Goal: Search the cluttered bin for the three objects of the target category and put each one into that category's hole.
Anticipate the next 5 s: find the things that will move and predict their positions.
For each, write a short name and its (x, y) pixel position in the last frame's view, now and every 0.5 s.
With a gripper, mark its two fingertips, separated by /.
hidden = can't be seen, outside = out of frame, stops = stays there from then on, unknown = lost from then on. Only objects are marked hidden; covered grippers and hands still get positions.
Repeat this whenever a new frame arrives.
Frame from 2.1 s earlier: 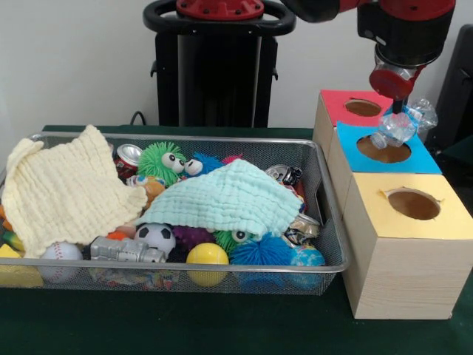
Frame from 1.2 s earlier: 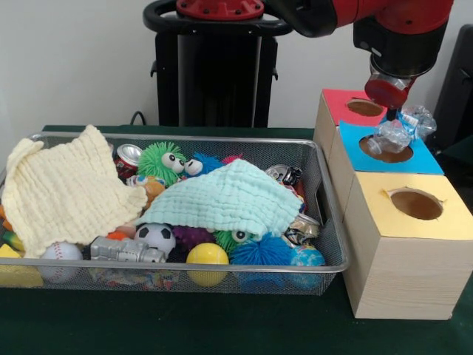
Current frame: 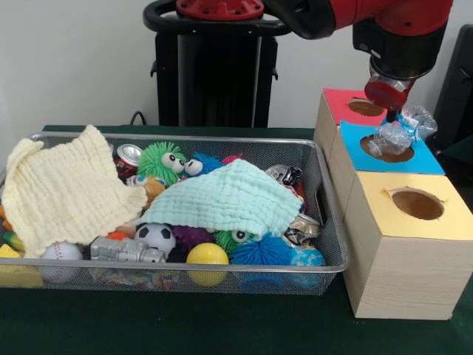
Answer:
crushed clear plastic bottle with blue label: (404, 131) (401, 135) (401, 136) (397, 139) (391, 144) (393, 145) (393, 146) (392, 146) hidden hidden hidden
gripper: (394, 118)/(394, 118) (400, 110)/(389, 130) (400, 111)/(389, 130) (398, 116)/(388, 134) (412, 125)/(405, 141) (411, 128)/(405, 143) (408, 128)/(401, 144) (407, 128)/(400, 143) (369, 112)/(361, 126) (342, 100)/(334, 115) (333, 108)/(325, 121)

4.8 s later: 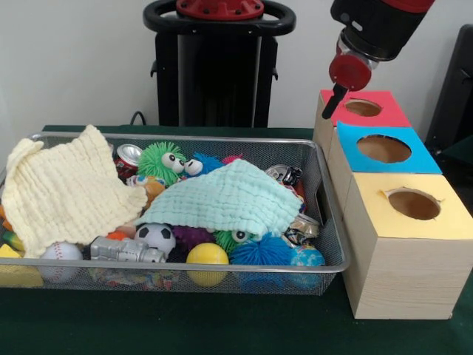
gripper: (336, 102)/(328, 116) (330, 120)/(321, 132) (309, 128)/(296, 138) (310, 156)/(294, 167) (306, 194)/(287, 207) (277, 227)/(253, 240) (203, 227)/(168, 239) (150, 214)/(109, 225) (158, 220)/(115, 233) (191, 219)/(152, 232) (159, 211)/(119, 223)

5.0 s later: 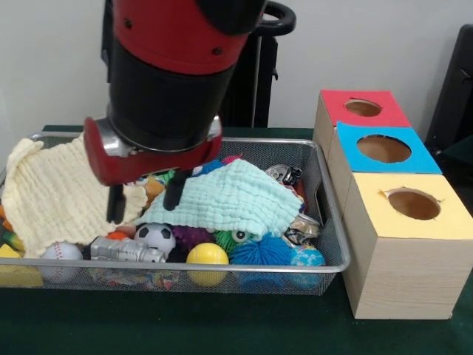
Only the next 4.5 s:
gripper: (159, 211)/(119, 223) (71, 169)/(26, 183) outside outside (21, 40)/outside (41, 76)/outside (59, 91)/(18, 100) (67, 107)/(27, 117) (72, 140)/(33, 150) (121, 173)/(89, 187)

